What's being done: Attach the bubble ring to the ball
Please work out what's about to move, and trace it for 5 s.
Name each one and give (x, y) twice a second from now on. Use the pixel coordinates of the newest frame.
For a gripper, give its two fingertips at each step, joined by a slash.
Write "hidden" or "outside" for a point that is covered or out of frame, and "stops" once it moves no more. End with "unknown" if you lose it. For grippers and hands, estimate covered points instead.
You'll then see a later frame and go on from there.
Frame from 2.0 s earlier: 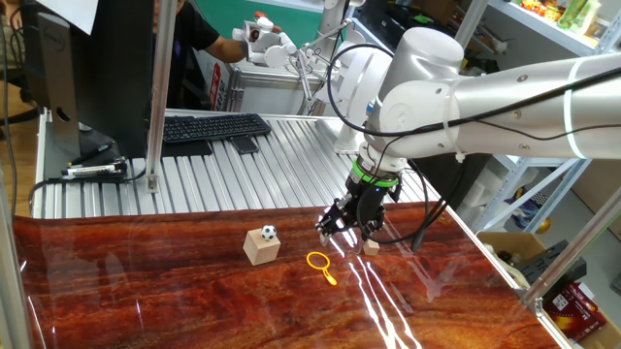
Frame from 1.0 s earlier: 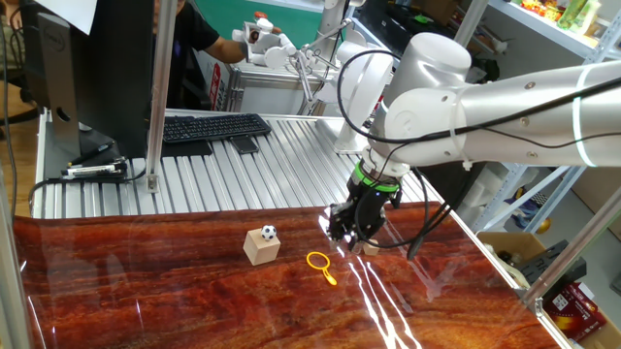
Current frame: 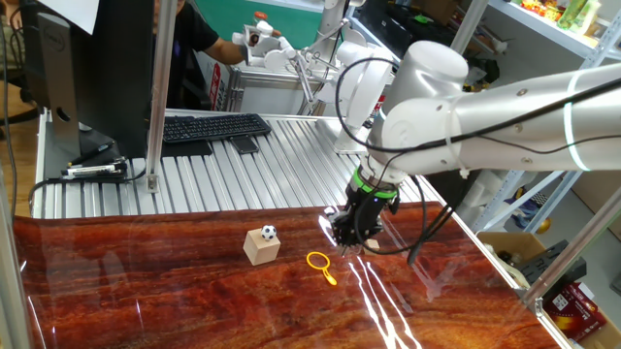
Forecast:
gripper: (338, 254)/(338, 254) (337, 261)/(337, 261) (336, 268)/(336, 268) (335, 275)/(335, 275) (337, 277)/(337, 277) (338, 281)/(338, 281) (337, 286)/(337, 286) (336, 288)/(336, 288) (335, 283)/(335, 283) (334, 279)/(334, 279) (333, 275)/(333, 275)

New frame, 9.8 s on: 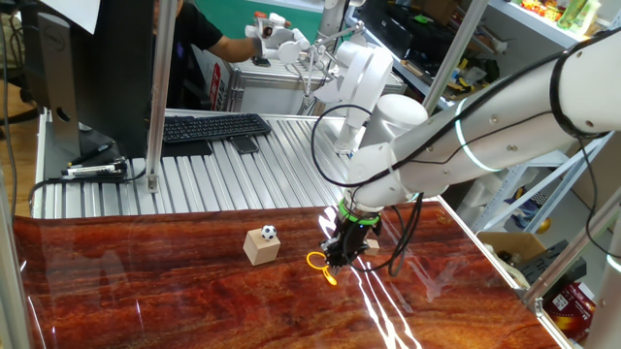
gripper: (331, 274)/(331, 274) (325, 275)/(325, 275) (326, 275)/(326, 275) (323, 276)/(329, 275) (320, 277)/(330, 274) (320, 277)/(332, 274) (320, 277)/(332, 274) (319, 277)/(332, 274) (320, 277)/(332, 274) (317, 285)/(330, 283) (317, 284)/(331, 281)

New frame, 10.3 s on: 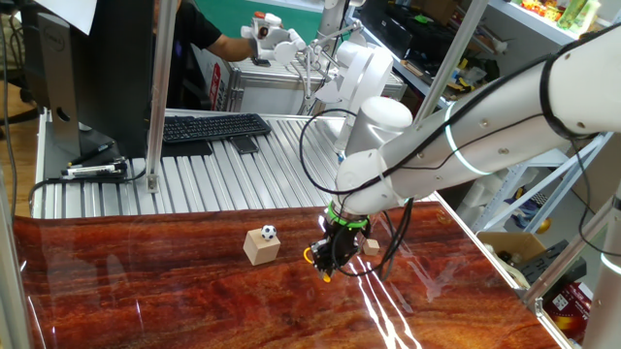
orange bubble ring: (317, 263) (315, 260) (311, 256) (310, 251) (305, 243) (298, 240) (290, 236) (284, 233) (279, 232) stops
gripper: (320, 277)/(325, 277) (317, 276)/(322, 275) (313, 272)/(318, 271) (310, 263)/(315, 262) (303, 259)/(309, 258) (297, 256)/(303, 256) (288, 251)/(293, 251) (283, 248)/(289, 249) (275, 248)/(281, 249) stops

